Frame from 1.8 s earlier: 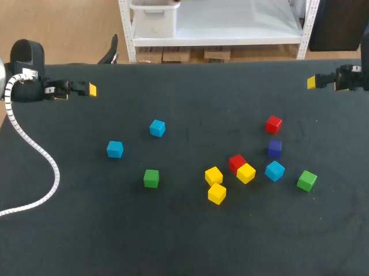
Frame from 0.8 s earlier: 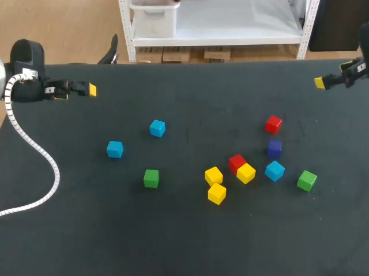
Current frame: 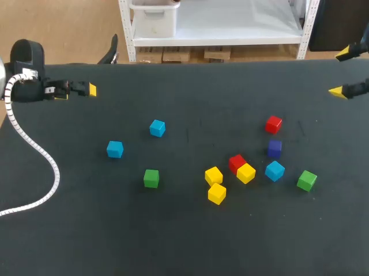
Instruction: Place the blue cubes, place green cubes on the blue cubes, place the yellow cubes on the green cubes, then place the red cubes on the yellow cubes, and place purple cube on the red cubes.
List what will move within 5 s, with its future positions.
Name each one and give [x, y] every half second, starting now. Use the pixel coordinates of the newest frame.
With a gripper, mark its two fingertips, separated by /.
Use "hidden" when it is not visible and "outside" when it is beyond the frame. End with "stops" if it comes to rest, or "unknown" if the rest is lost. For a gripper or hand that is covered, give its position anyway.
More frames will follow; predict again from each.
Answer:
robot's left gripper: [67, 95]/[93, 92] [67, 95]/[93, 92] [67, 95]/[93, 92] [67, 95]/[93, 92] [62, 88]/[86, 96] [63, 83]/[76, 106] [80, 77]/[78, 109] [125, 81]/[111, 111] [152, 95]/[134, 119] [159, 112]/[140, 132] [163, 117]/[147, 136]
robot's right gripper: [332, 91]/[338, 60] [346, 94]/[343, 64] [356, 100]/[341, 74] [358, 97]/[341, 72] stops

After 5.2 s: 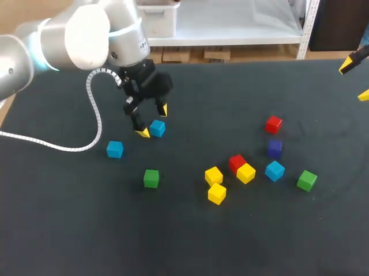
light blue cube: [157, 128] [162, 124] [167, 120] [177, 119] [198, 125] [206, 129] [205, 135] [207, 136] stops
robot's left gripper: [164, 116]/[148, 135] [160, 122]/[151, 133] [159, 120]/[154, 127] [174, 114]/[172, 122] [199, 122]/[198, 130] [203, 125]/[204, 133] [202, 132]/[203, 140] [203, 133]/[204, 141] [203, 133]/[204, 141] [203, 133]/[204, 141] [202, 127]/[204, 147]

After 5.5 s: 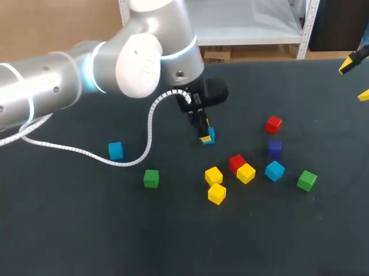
light blue cube: [116, 151] [116, 151] [116, 151] [116, 151] [116, 151] [116, 151] [116, 151] [116, 151] [116, 151] [116, 150] [133, 143]
robot's left gripper: [206, 128]/[207, 139] [204, 131]/[205, 138] [203, 131]/[203, 139] [203, 128]/[204, 143] [177, 114]/[180, 137] [138, 124]/[141, 149] [105, 132]/[108, 158] [106, 133]/[106, 160] [110, 133]/[110, 159] [111, 144]/[111, 156] [127, 139]/[126, 148]

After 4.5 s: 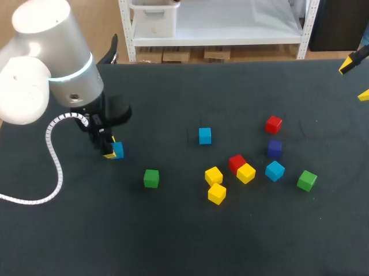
light blue cube: [116, 150] [133, 143] [150, 139] [168, 135] [181, 134] [185, 135] stops
robot's left gripper: [111, 144]/[111, 156] [127, 139]/[126, 148] [160, 129]/[159, 138] [173, 127]/[172, 136] [177, 129]/[176, 137] [182, 131]/[181, 139] [183, 131]/[183, 140] [184, 132]/[184, 141] [183, 133]/[183, 141] [183, 132]/[183, 141] [184, 129]/[184, 144]

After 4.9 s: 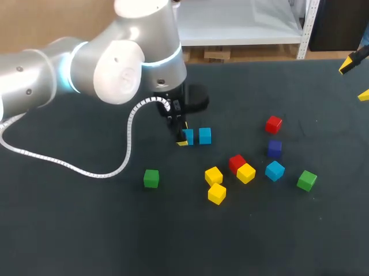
robot's left gripper: [184, 131]/[184, 143] [170, 117]/[170, 140] [135, 115]/[133, 141] [129, 114]/[124, 140] stops
robot's right gripper: [358, 97]/[341, 73] [358, 97]/[341, 73] [358, 97]/[341, 73] [358, 97]/[341, 73] [358, 96]/[339, 70] [338, 119]/[310, 91] [304, 155]/[277, 126] [291, 177]/[266, 149] [286, 183]/[261, 156] [289, 179]/[265, 154] [286, 177]/[267, 157]

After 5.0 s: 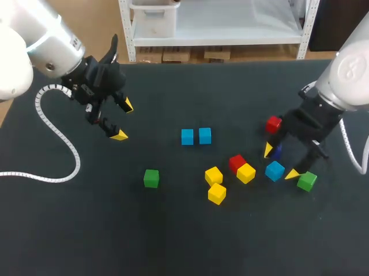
light blue cube: [275, 171] [268, 154] [260, 137] [247, 127] [233, 130] [227, 136] [225, 136] stops
robot's right gripper: [286, 177]/[267, 157] [280, 172]/[272, 164] [274, 137]/[271, 127] [251, 130]/[250, 120] [236, 132]/[236, 122] [230, 138]/[229, 129] [228, 139]/[227, 130] stops

